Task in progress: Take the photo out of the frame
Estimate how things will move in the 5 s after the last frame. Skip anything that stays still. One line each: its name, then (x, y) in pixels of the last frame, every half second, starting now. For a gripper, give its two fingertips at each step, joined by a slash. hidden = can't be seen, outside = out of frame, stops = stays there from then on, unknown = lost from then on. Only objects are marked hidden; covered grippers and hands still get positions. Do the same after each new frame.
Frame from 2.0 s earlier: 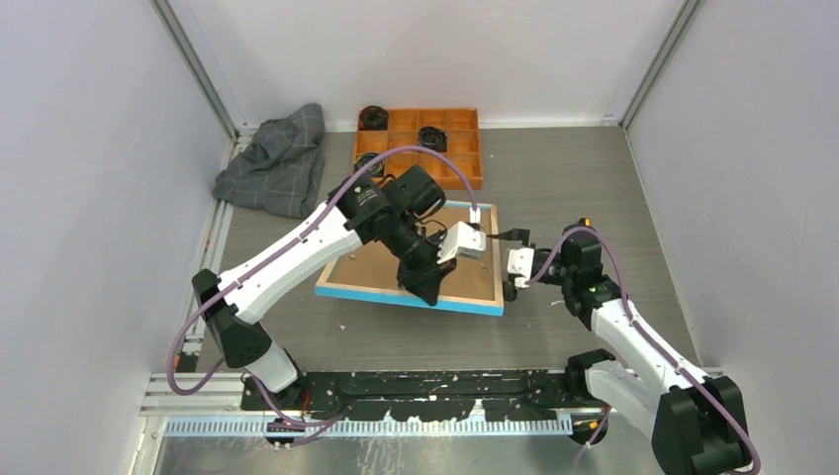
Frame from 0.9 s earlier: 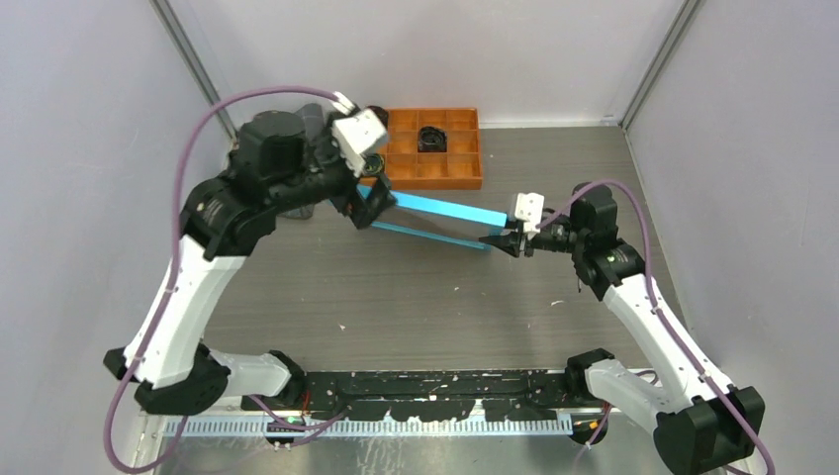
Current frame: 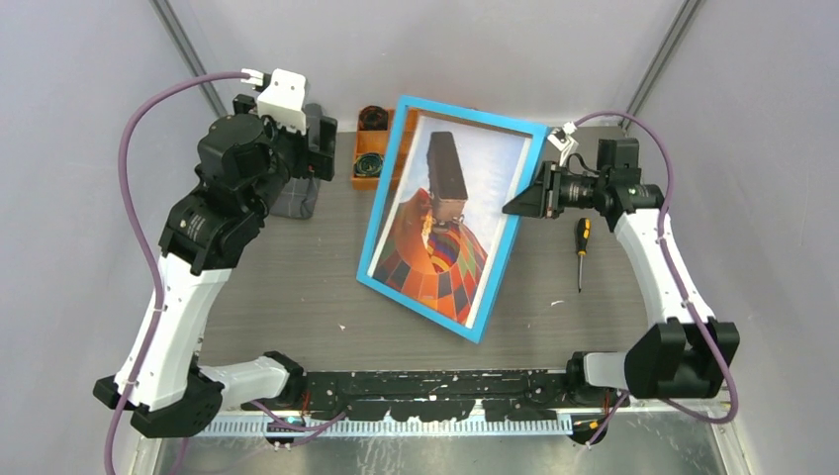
blue picture frame: (452, 217) (485, 254) (516, 261) (518, 260) (514, 262) (516, 258) (523, 260) (511, 258) (470, 249) (411, 250) (369, 260)
hot air balloon photo: (452, 217) (485, 254) (516, 261) stops
clear plastic sheet: (452, 217) (485, 254) (516, 261) stops
robot's left gripper: (282, 123)/(333, 137) (305, 148)/(350, 162) (353, 184)/(389, 200) (402, 222)/(424, 240) (414, 244)/(427, 263) (427, 265)/(437, 287) (438, 278)/(447, 301) (415, 240)/(434, 266) (372, 220)/(398, 240) (302, 215)/(337, 230) (272, 238)/(309, 246)
robot's right gripper: (505, 208)/(508, 207) (548, 228)/(551, 233) (580, 242)/(583, 247) (583, 242)/(587, 247) (577, 240)/(581, 245) (570, 232)/(576, 236) (572, 232)/(579, 235) (565, 235)/(572, 240) (532, 222)/(541, 225) (469, 222)/(478, 225) (402, 233)/(411, 235)

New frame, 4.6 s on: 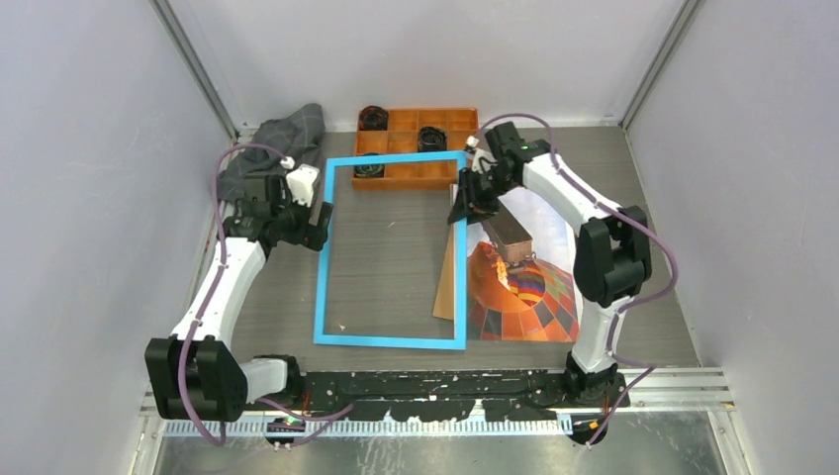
blue picture frame: (393, 251) (360, 263) (326, 276) (315, 283) stops
robot's left gripper: (291, 223)/(327, 236) (267, 236)/(304, 244) (261, 237)/(299, 243) (262, 237)/(300, 242) (297, 206)/(330, 220) (397, 186)/(423, 198) (431, 190)/(457, 194) (444, 199)/(461, 200) (454, 199)/(466, 198) stops
robot's right gripper: (450, 223)/(459, 225) (391, 238)/(400, 240) (370, 248)/(379, 250) (370, 244)/(401, 243) (425, 230)/(455, 208) (521, 196)/(552, 192) (551, 195)/(578, 202) (550, 196)/(576, 203) stops

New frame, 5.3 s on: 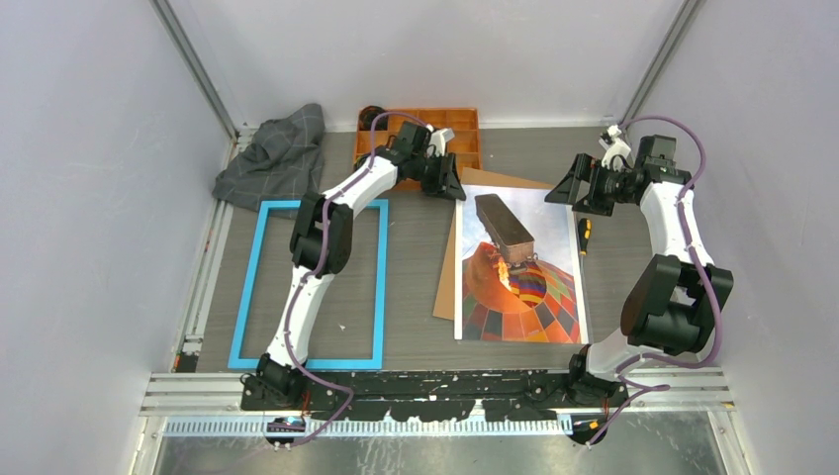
clear plastic sheet: (518, 262) (518, 262) (518, 262) (518, 262) (518, 262) (518, 262) (519, 262) (520, 261) (515, 259) (505, 250) (492, 245)
robot's left gripper: (457, 198)/(466, 197) (457, 194)/(466, 193) (456, 197)/(466, 196) (457, 202)/(466, 201) (457, 203)/(467, 202) (457, 205)/(467, 204) (457, 206)/(467, 205) (456, 206)/(466, 205) (454, 205)/(464, 204) (423, 178)/(435, 175) (413, 186)/(427, 183)
robot's right gripper: (547, 199)/(572, 207) (549, 199)/(575, 210) (555, 213)/(582, 226) (556, 209)/(583, 223) (552, 215)/(577, 229) (552, 218)/(578, 230) (552, 218)/(576, 229) (559, 214)/(576, 222) (570, 215)/(570, 216) (564, 202)/(564, 202) (553, 192)/(553, 192)

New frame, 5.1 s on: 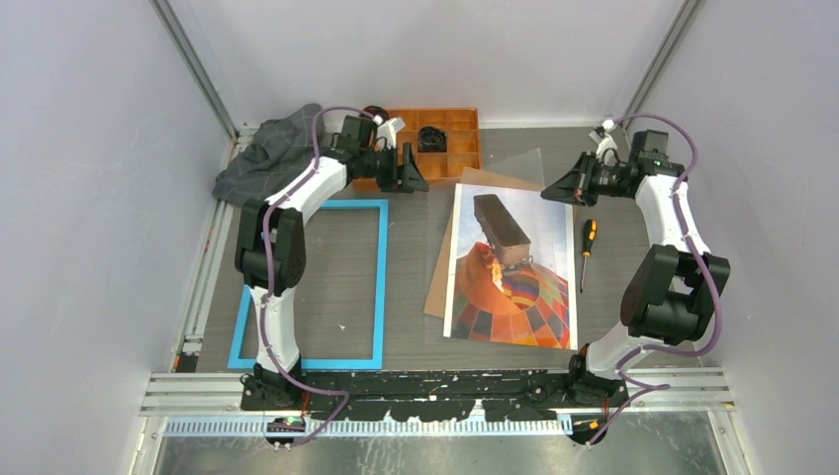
clear plastic sheet: (489, 244) (484, 246) (481, 249) (480, 252) (480, 253) (479, 238) (416, 204) (367, 215) (350, 245) (333, 266) (323, 279)
robot's left gripper: (415, 190)/(429, 188) (414, 212)/(431, 210) (420, 224)/(436, 220) (423, 224)/(438, 220) (423, 224)/(438, 220) (374, 190)/(389, 186) (264, 213)/(279, 203) (229, 240)/(233, 225) (223, 239)/(227, 228) (224, 239)/(229, 229) (235, 233)/(241, 226)
robot's right gripper: (543, 195)/(543, 195) (535, 195)/(535, 196) (533, 197)/(533, 198) (521, 201)/(526, 205) (516, 209)/(516, 210) (511, 190)/(512, 190) (454, 135)/(454, 135) (413, 146)/(413, 146) (393, 205)/(393, 205) (369, 225)/(371, 226) (375, 236)/(404, 238)

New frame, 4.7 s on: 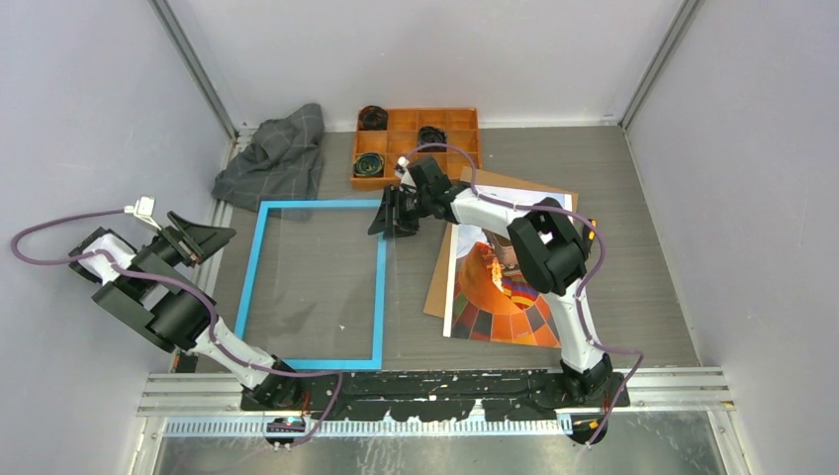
robot's left gripper: (227, 237)/(232, 228) (260, 242)/(267, 231) (302, 222)/(328, 227) (391, 242)/(406, 271) (426, 264)/(441, 291) (434, 270)/(450, 296) (437, 272)/(454, 297) stops
robot's right gripper: (370, 233)/(383, 237) (388, 224)/(419, 218) (475, 204)/(513, 192) (552, 222)/(585, 222) (555, 248)/(581, 257) (552, 253)/(577, 264) (552, 255)/(575, 268) (552, 254)/(571, 269) (557, 251)/(573, 264) (557, 250)/(574, 264) (552, 251)/(564, 268)

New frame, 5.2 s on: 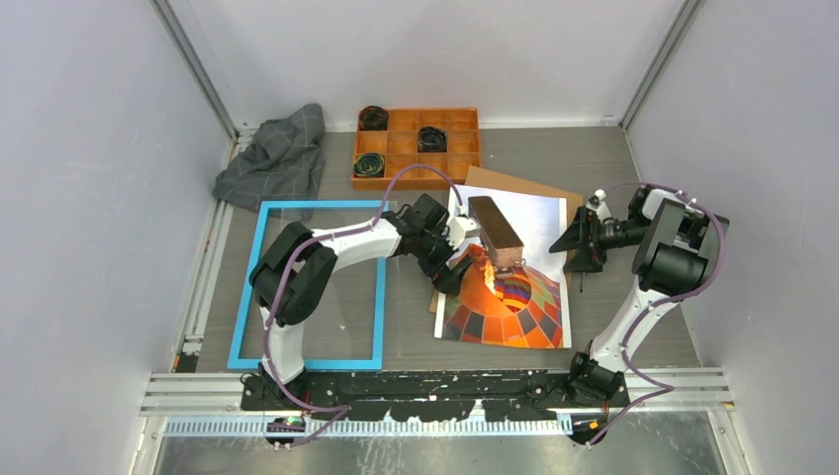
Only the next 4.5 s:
robot's left gripper: (443, 270)/(459, 294) (445, 269)/(461, 293) (445, 269)/(461, 293) (445, 269)/(461, 293) (446, 269)/(462, 292) (443, 266)/(460, 287) (430, 258)/(448, 268) (440, 252)/(456, 256) (444, 245)/(458, 247) (447, 236)/(459, 238)

